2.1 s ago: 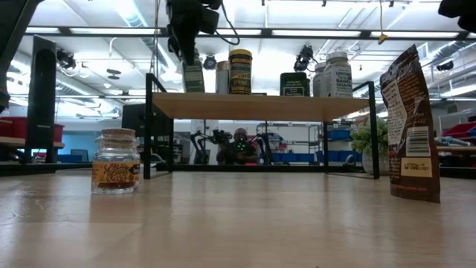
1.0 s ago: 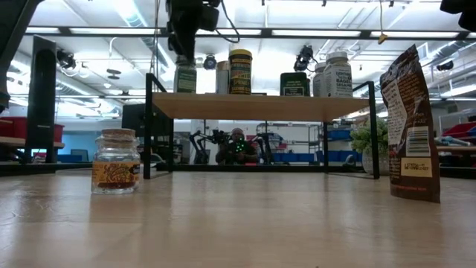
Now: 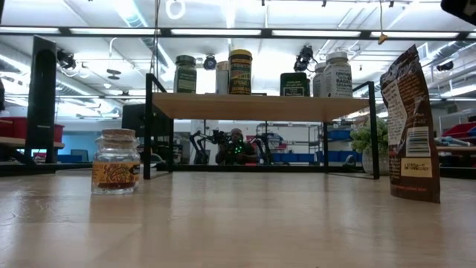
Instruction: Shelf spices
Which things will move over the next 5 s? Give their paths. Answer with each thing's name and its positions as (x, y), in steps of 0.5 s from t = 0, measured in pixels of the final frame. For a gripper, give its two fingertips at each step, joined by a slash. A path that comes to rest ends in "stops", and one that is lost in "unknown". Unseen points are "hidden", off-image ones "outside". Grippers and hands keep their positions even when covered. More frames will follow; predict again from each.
taco seasoning pouch: (411, 127) (411, 127) (411, 127) (411, 127) (411, 127) (411, 127) (409, 129) (357, 86) (303, 39) (282, 40) (267, 56)
robot's left gripper: outside outside outside outside (169, 8)/outside (153, 16)/outside (152, 20)/outside (152, 20)/outside (150, 22)/outside (125, 32)/outside (125, 33)/outside
robot's right gripper: outside outside outside outside outside/(332, 0) (401, 51)/(371, 55) (412, 91)/(377, 90) (366, 54)/(366, 54) (305, 5)/(305, 5) (287, 14)/(287, 14) (277, 37)/(277, 37)

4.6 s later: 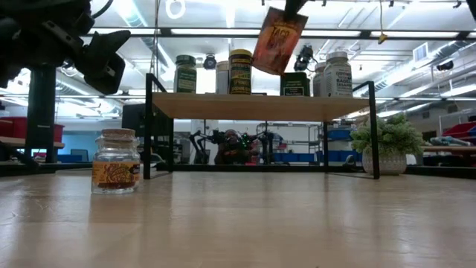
taco seasoning pouch: (278, 42) (265, 60) (260, 75) stops
robot's left gripper: (125, 32)/outside (125, 33)/outside (125, 38)/(87, 2) (124, 40)/(87, 4) (125, 38)/(87, 1) (129, 39)/(94, 2) (129, 42)/(97, 3) (158, 3)/outside (151, 51)/(132, 17) (125, 119)/(107, 102) (117, 162)/(96, 158)
robot's right gripper: (286, 20)/(286, 20) (271, 40)/(271, 40) (262, 61)/(262, 61) (258, 42)/(260, 44) (282, 7)/(283, 10) outside (195, 53)/(198, 58) (218, 56)/(221, 63) (238, 99)/(242, 105) (245, 75)/(249, 84) (248, 69)/(252, 78)

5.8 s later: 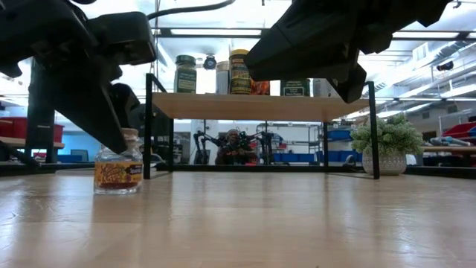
corked glass saffron jar: (119, 162) (131, 142) (160, 97) (197, 58) (210, 69) (218, 77) (218, 76) (217, 81) stops
robot's left gripper: (136, 155)/(122, 151) (134, 153)/(123, 148) (172, 86)/(163, 79) (206, 53)/(205, 47) (217, 71)/(219, 65) (222, 76)/(225, 71) (221, 76)/(224, 70) (217, 79)/(221, 73) (222, 51)/(227, 41) (205, 12)/(208, 0) (144, 7)/outside
robot's right gripper: (248, 64)/(252, 75) (249, 64)/(253, 74) (251, 62)/(255, 73) (253, 60)/(257, 71) (254, 60)/(257, 71) (254, 60)/(257, 71) (254, 60)/(257, 71) (254, 60)/(257, 71) (254, 60)/(257, 71) (252, 56)/(255, 67) (250, 54)/(253, 64)

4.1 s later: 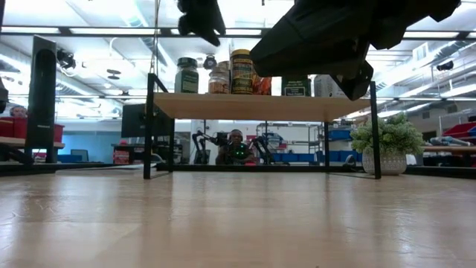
robot's left gripper: (219, 45)/(225, 34) (199, 0)/outside (136, 29)/(124, 8) (120, 42)/(102, 21) (109, 34)/(86, 13) (123, 59)/(108, 43) (127, 70)/(116, 56) stops
robot's right gripper: (254, 60)/(257, 71) (251, 57)/(254, 67) (249, 52)/(252, 63) (249, 49)/(251, 61) (252, 43)/(254, 56) (249, 31)/(251, 46) (250, 31)/(251, 45) (254, 34)/(253, 45) (357, 5)/(350, 14) (383, 37)/(377, 42) (386, 56)/(380, 61)

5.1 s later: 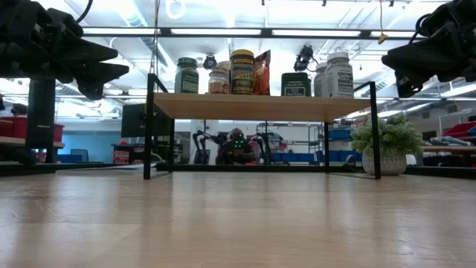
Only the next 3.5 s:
robot's right gripper: (387, 58)/(381, 63) (382, 69)/(378, 73) (376, 96)/(372, 99) (379, 133)/(375, 134) stops

